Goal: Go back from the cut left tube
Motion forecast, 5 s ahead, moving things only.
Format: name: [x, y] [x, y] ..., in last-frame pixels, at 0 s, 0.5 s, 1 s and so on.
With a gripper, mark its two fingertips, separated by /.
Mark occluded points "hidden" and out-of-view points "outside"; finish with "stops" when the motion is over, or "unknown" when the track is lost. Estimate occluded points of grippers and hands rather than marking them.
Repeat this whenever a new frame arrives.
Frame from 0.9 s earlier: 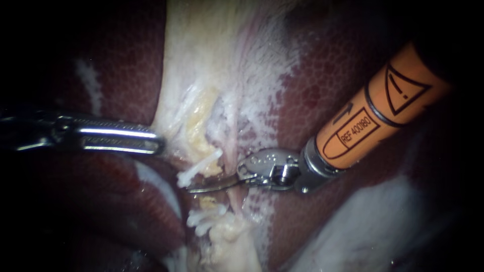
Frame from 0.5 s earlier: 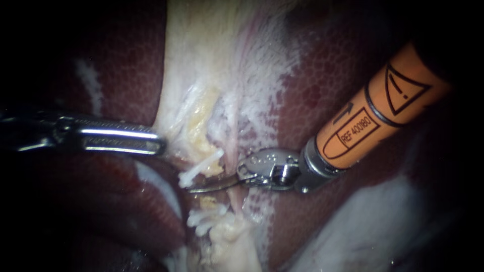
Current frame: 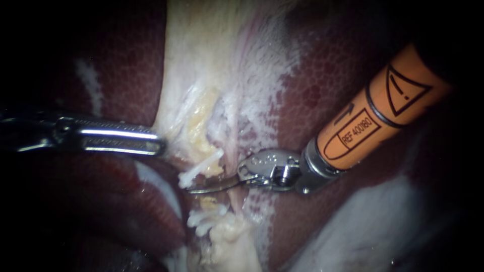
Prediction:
pale gallbladder: [206, 76] [206, 76] [206, 76] [206, 76] [206, 76] [206, 76] [206, 76] [208, 76] [214, 74] [232, 71] [236, 70]
white surgical clip: [199, 168] [199, 168] [199, 168] [199, 168] [199, 168] [199, 168] [199, 168] [202, 168] [208, 166] [233, 162] [237, 159]
left gripper: [164, 141]/[162, 150] [164, 142]/[162, 151] [164, 142]/[162, 151] [163, 142]/[161, 151] [163, 141]/[161, 151] [163, 141]/[160, 150] [165, 141]/[163, 150] [168, 140]/[166, 149] [176, 138]/[174, 147] [216, 135]/[214, 144] [221, 131]/[219, 140]
right scissors gripper: [189, 191]/[189, 193] [197, 200]/[197, 202] [212, 193]/[218, 205] [227, 185]/[238, 208] [255, 166]/[271, 199] [290, 138]/[312, 181] [300, 130]/[324, 177] [292, 126]/[312, 175] stops

